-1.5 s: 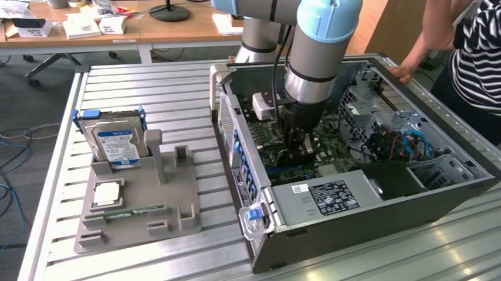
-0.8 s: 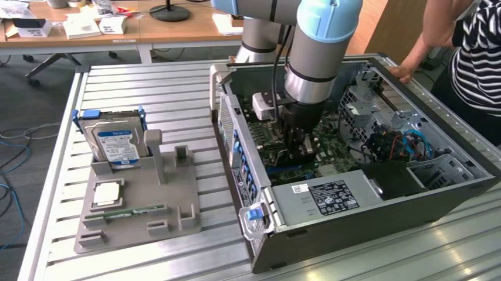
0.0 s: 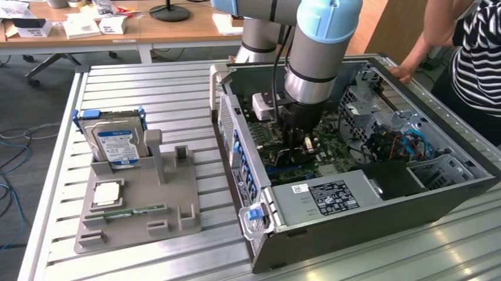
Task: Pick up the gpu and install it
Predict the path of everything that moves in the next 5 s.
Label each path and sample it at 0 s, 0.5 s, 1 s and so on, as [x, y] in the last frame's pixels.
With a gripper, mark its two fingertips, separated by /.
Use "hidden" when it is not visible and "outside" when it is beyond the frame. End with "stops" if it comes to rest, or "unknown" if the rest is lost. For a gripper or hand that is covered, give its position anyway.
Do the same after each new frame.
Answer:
gripper: [286, 150]/[292, 164] [286, 150]/[292, 164] [286, 149]/[292, 162] [287, 146]/[294, 159] [289, 141]/[295, 155] [290, 137]/[297, 150] [291, 133]/[298, 146] [292, 130]/[299, 143] stops

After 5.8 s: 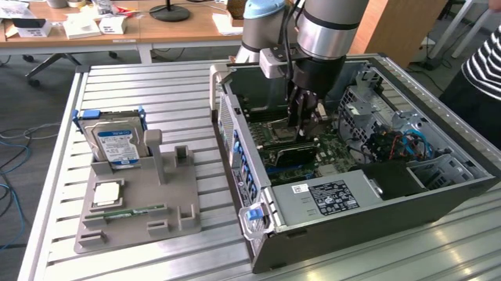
gripper: [292, 126]/[299, 139] [292, 126]/[299, 139] [292, 126]/[299, 139] [293, 128]/[298, 138] [294, 131]/[296, 135] [295, 133]/[295, 133] [295, 133]/[295, 133] [294, 131]/[294, 132] stops

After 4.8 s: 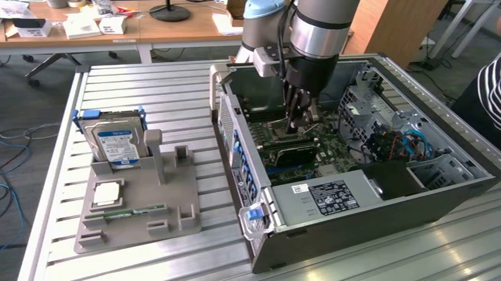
gripper: [290, 131]/[290, 131] [290, 132]/[290, 132] [289, 135]/[289, 135] [288, 138]/[288, 138] [288, 139]/[288, 139] [288, 140]/[288, 140] [287, 141]/[287, 141] stops

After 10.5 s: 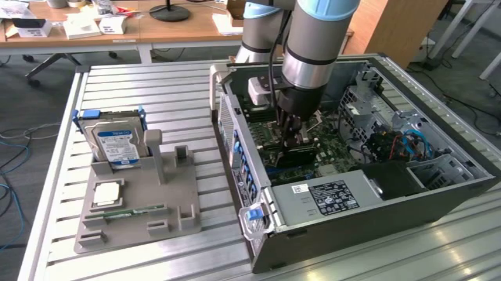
gripper: [284, 149]/[284, 149] [284, 149]/[284, 149] [284, 149]/[284, 150] [283, 149]/[284, 150] [284, 149]/[284, 149] [285, 146]/[285, 146] [286, 141]/[286, 141] [288, 136]/[288, 136] [289, 130]/[289, 131] [291, 124]/[291, 125] [293, 119]/[293, 119]

